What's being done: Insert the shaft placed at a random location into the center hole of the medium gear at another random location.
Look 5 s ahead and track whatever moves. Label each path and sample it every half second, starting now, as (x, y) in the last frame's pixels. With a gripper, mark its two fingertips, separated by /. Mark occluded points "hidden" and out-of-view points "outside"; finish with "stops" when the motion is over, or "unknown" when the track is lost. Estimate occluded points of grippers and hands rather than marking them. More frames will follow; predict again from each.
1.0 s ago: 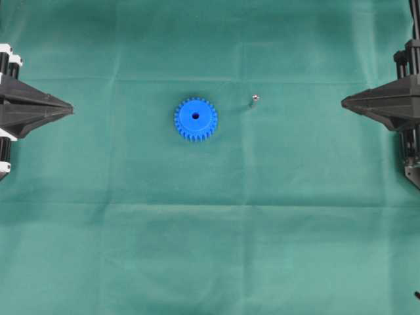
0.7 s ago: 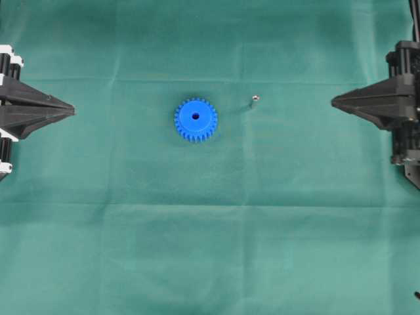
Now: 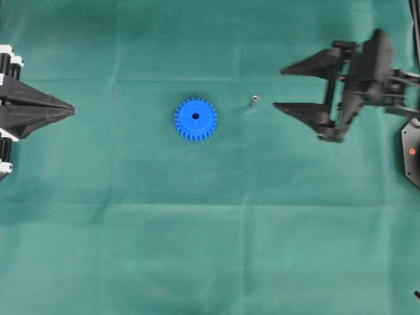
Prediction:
small metal shaft: (254, 101) (254, 101) (254, 101) (254, 95) (255, 89) (255, 87) (250, 88) (229, 94) (208, 100) (192, 105) (190, 109)
robot's left gripper: (54, 97)/(53, 102) (54, 97)/(54, 102) (56, 91)/(55, 96) (58, 91)/(58, 96) (59, 92)/(58, 96) stops
robot's right gripper: (269, 108)/(277, 68) (248, 107)/(257, 74) (246, 101)/(252, 79) (247, 96)/(249, 91) (247, 88)/(249, 82) (250, 83)/(251, 77) (243, 85)/(244, 79) (208, 95)/(208, 90) (185, 102)/(186, 96) (184, 102)/(185, 96) (182, 107)/(183, 101)

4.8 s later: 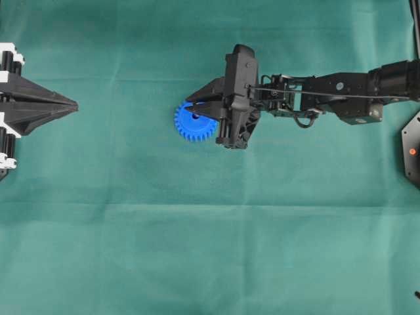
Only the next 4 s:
robot's right gripper: (184, 107)/(185, 101) (182, 107)/(183, 101) (181, 104)/(182, 98) (183, 108)/(184, 102) (184, 113)/(185, 108) (185, 115)/(186, 110) (185, 116)/(186, 110) (184, 129)/(187, 100) (187, 123)/(190, 92)

